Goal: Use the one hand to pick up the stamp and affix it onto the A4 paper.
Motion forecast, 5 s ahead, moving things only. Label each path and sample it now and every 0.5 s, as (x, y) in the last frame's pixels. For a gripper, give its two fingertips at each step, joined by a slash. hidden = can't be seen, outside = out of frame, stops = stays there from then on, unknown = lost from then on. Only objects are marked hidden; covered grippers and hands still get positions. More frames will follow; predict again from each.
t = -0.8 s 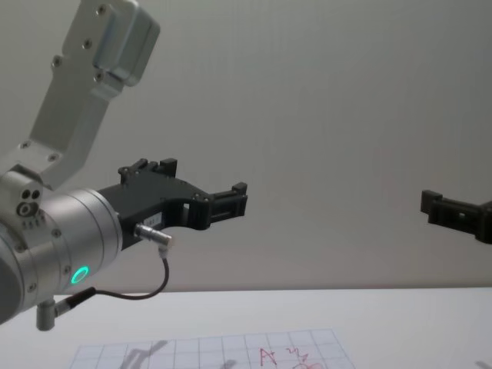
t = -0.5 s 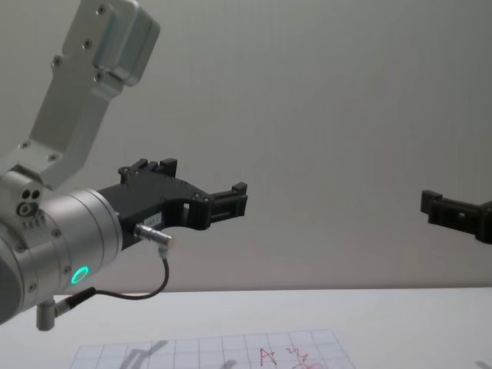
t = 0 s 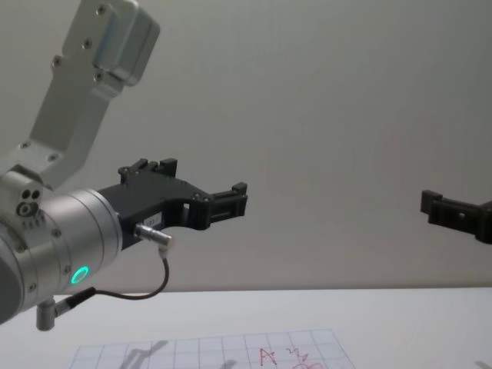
wooden stamp: hidden hidden hidden hidden hidden hidden hidden hidden hidden (474, 294) (420, 298)
right gripper: (427, 202)/(490, 182) (427, 202)/(490, 182) (465, 225)/(490, 205) outside outside outside outside outside outside (464, 290)/(485, 281) (408, 294)/(430, 283)

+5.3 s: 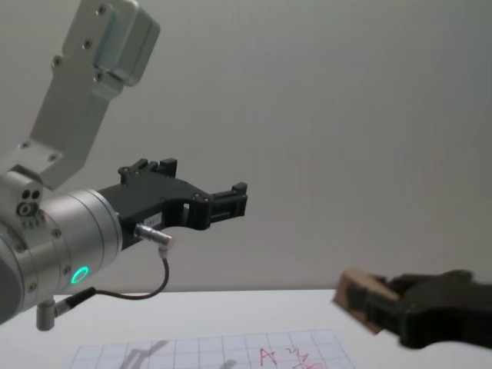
wooden stamp: (366, 301) (291, 367) hidden hidden (325, 303) (426, 263) (490, 269) hidden hidden hidden hidden
grid paper with red writing: (214, 355) (214, 355) (208, 357) (201, 351) stops
right gripper: (353, 298)/(374, 286) (281, 367)/(301, 367) outside outside (311, 301)/(333, 291) (369, 254)/(391, 245) outside outside outside outside outside

